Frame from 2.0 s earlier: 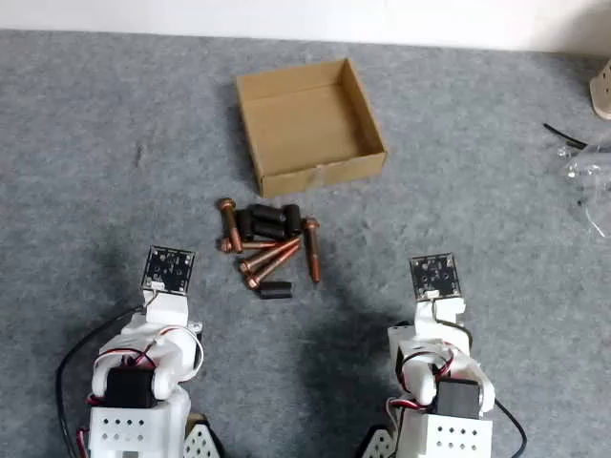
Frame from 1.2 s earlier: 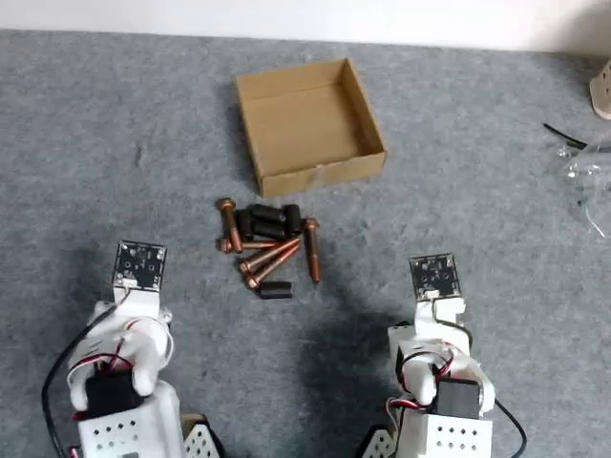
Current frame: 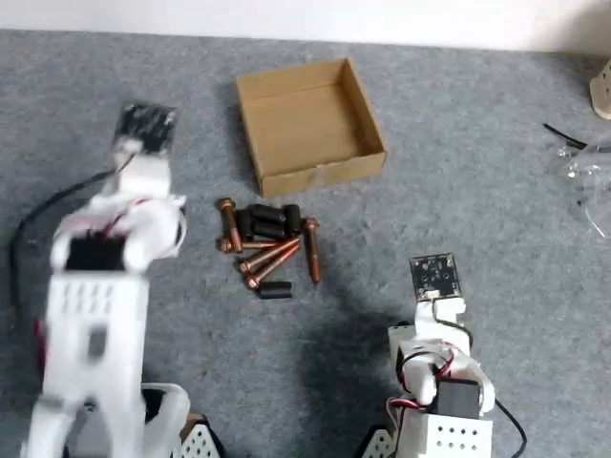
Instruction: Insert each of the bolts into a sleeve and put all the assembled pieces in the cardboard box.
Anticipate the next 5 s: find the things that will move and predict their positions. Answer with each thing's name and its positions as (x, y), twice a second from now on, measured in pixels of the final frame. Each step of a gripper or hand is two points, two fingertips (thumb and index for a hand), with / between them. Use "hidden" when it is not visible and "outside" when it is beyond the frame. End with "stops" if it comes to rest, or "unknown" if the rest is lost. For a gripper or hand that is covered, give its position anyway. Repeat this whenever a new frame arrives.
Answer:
left gripper: (153, 202)/(160, 203) (184, 238)/(192, 239) (182, 239)/(190, 239) (180, 239)/(188, 239) (166, 240)/(176, 239) (139, 244)/(151, 240) (123, 247)/(134, 242) (120, 247)/(132, 242) (120, 247)/(132, 242) (139, 242)/(151, 238) (178, 234)/(194, 232)
right gripper: (409, 326)/(415, 326) (409, 321)/(417, 321) (408, 296)/(417, 296) (382, 284)/(395, 280) (310, 284)/(324, 270) (265, 290)/(280, 267) (269, 301)/(281, 274) (272, 302)/(280, 279) (275, 297)/(281, 280) (286, 279)/(296, 264) (300, 254)/(314, 243)

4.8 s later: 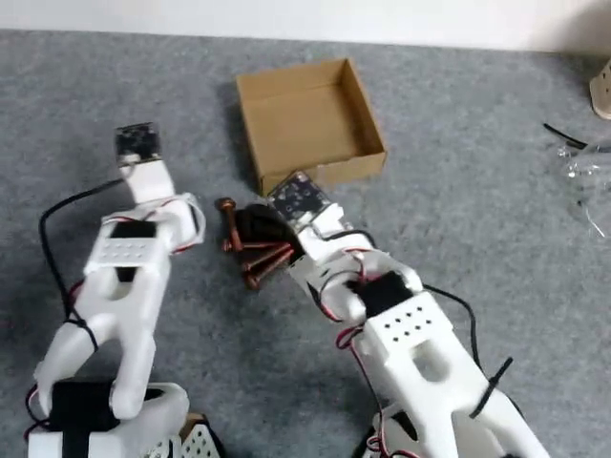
black sleeve: hidden hidden hidden hidden hidden hidden hidden hidden hidden (313, 258) (290, 272)
copper bolt: (231, 224) hidden hidden (229, 222) (229, 222) (229, 222) (232, 222) (220, 231) (209, 238) (200, 235) (191, 228)
black sleeve: (245, 225) (245, 225) (247, 223) (248, 217) stops
left gripper: (168, 234)/(180, 232) (193, 234)/(213, 232) (211, 229)/(236, 226) (215, 219)/(241, 215) (215, 219)/(241, 214) (218, 222)/(238, 219) (226, 221)/(239, 219) (212, 225)/(224, 222) (199, 226)/(212, 223) (190, 219)/(204, 214) (180, 210)/(194, 205)
right gripper: (298, 257)/(312, 245) (303, 250)/(317, 239) (305, 245)/(320, 235) (305, 244)/(320, 234) (305, 244)/(320, 234) (305, 244)/(320, 234) (305, 244)/(320, 234) (305, 245)/(320, 234) (305, 247)/(321, 236) (299, 257)/(315, 244) (276, 272)/(294, 257)

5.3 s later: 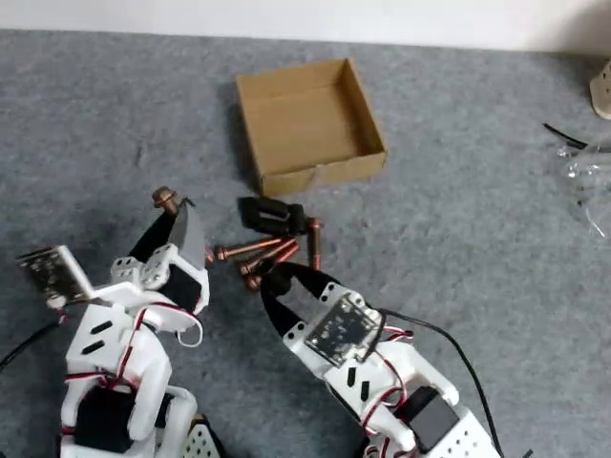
black sleeve: (277, 281) (276, 283) (267, 291) (266, 291) (268, 289) (271, 290) (277, 286) (276, 287) (274, 290) stops
copper bolt: (185, 224) (187, 218) (230, 224) (228, 232) (221, 226) (221, 236) (243, 248) (240, 244) (244, 240) stops
left gripper: (175, 205)/(188, 199) (174, 201)/(187, 191) (220, 207)/(234, 199) (218, 217)/(231, 209) (209, 211)/(223, 201) (210, 219)/(224, 210) (235, 231)/(249, 225) (232, 226)/(245, 219) (236, 220)/(249, 214) stops
right gripper: (263, 281)/(281, 264) (262, 284)/(280, 267) (253, 291)/(270, 274) (252, 291)/(269, 275) (254, 289)/(271, 273) (257, 290)/(274, 274) (263, 286)/(280, 269) (261, 287)/(279, 270) (260, 289)/(277, 272) stops

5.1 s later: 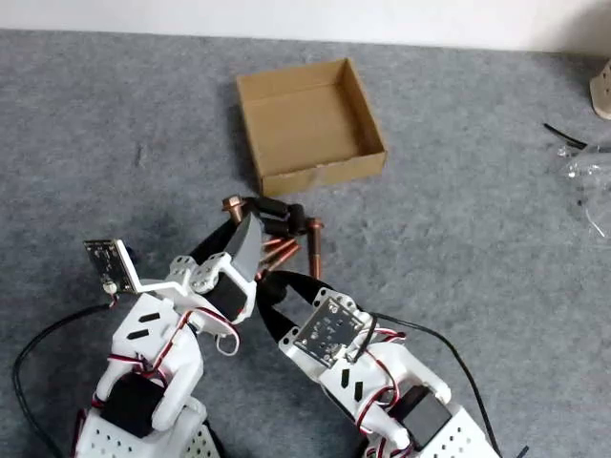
black sleeve: (272, 289) (277, 282) (279, 282) (280, 282) (280, 282) hidden (284, 279) (289, 275) (296, 269) (302, 264) (320, 229)
copper bolt: (246, 240) (248, 250) (253, 265) (256, 270) (257, 269) (274, 271) (281, 274) (287, 271) (293, 267) (299, 263) (318, 226)
left gripper: (238, 219)/(252, 213) (236, 230)/(251, 223) (241, 242)/(256, 234) (244, 245)/(260, 238) (244, 245)/(264, 241) (250, 253)/(307, 255) (227, 238)/(280, 227) (211, 227)/(249, 217) (200, 219)/(223, 214) (188, 211)/(197, 211) (184, 207)/(190, 208)
right gripper: (258, 289)/(275, 273) (263, 283)/(280, 265) (265, 283)/(282, 265) (265, 283)/(283, 266) (265, 283)/(283, 266) (267, 282)/(285, 264) (267, 281)/(285, 262) (272, 276)/(291, 258) (279, 270)/(297, 253) (285, 264)/(304, 249) (305, 229)/(324, 217)

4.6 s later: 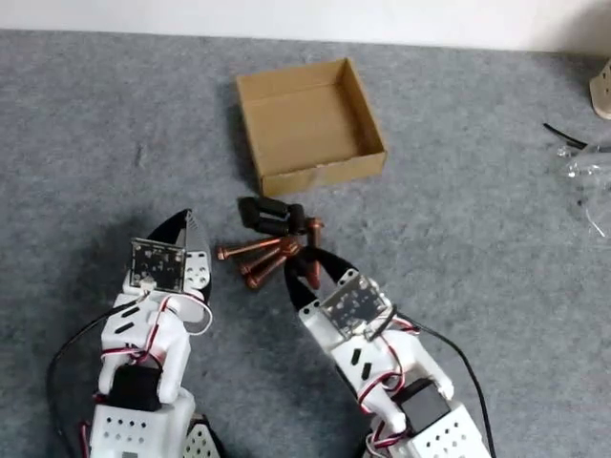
black sleeve: (304, 263) (324, 220) (336, 194) hidden hidden hidden hidden hidden hidden hidden hidden
copper bolt: (301, 262) (322, 216) (336, 177) (339, 146) (341, 122) (341, 118) (342, 116) (342, 135) hidden hidden hidden
right gripper: (286, 263)/(305, 248) (309, 221)/(329, 209) (325, 183)/(344, 174) (331, 151)/(349, 145) (335, 126)/(352, 122) (335, 123)/(352, 118) (335, 122)/(353, 117) (336, 142)/(357, 136) (335, 138)/(365, 130) (339, 125)/(368, 118) (346, 106)/(374, 101)
hand on the right: outside outside outside outside (453, 456)/(461, 450) (434, 456)/(443, 448) (416, 456)/(424, 443) (398, 453)/(411, 435) (388, 450)/(411, 432) outside outside

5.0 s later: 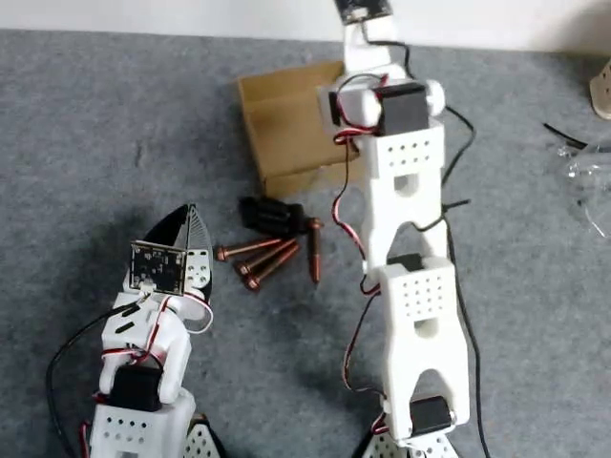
right gripper: (346, 106)/(374, 101) (277, 90)/(315, 76) (267, 186)/(292, 173) (276, 215)/(301, 205) (282, 224)/(305, 215) (284, 219)/(308, 212) (286, 221)/(310, 214) (288, 224)/(311, 218) (288, 223)/(310, 218) (290, 222)/(309, 217) (293, 218)/(311, 213)

